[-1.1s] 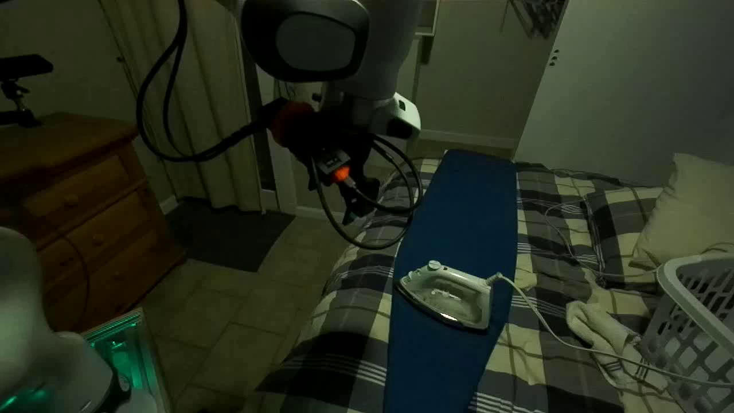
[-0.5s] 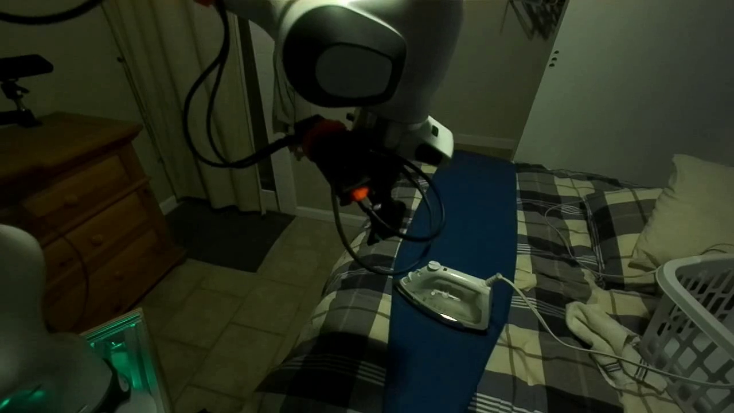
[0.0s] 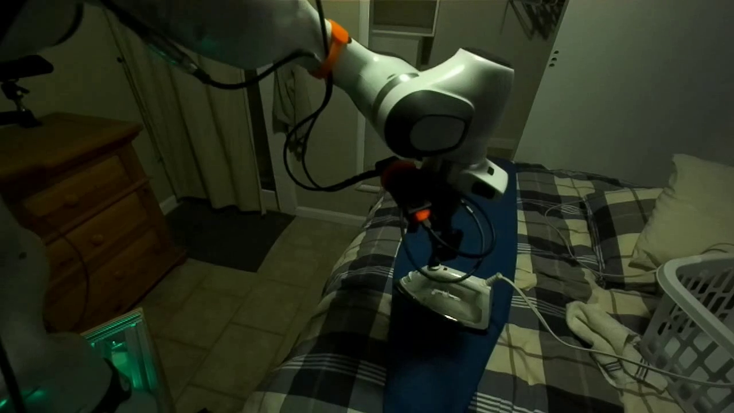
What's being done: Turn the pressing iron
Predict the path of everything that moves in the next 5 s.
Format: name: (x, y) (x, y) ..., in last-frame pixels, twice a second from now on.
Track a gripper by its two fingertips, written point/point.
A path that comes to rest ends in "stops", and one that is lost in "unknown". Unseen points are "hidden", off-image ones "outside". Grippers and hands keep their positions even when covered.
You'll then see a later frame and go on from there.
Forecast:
gripper: (433, 266)/(413, 235) (445, 266)/(429, 240) (445, 271)/(432, 247) (449, 282)/(438, 258) (453, 285)/(445, 269) (467, 278)/(459, 271) (470, 270)/(459, 264) (456, 263)/(444, 259) (450, 267)/(438, 264) (465, 270)/(438, 262) (478, 241)/(441, 229)

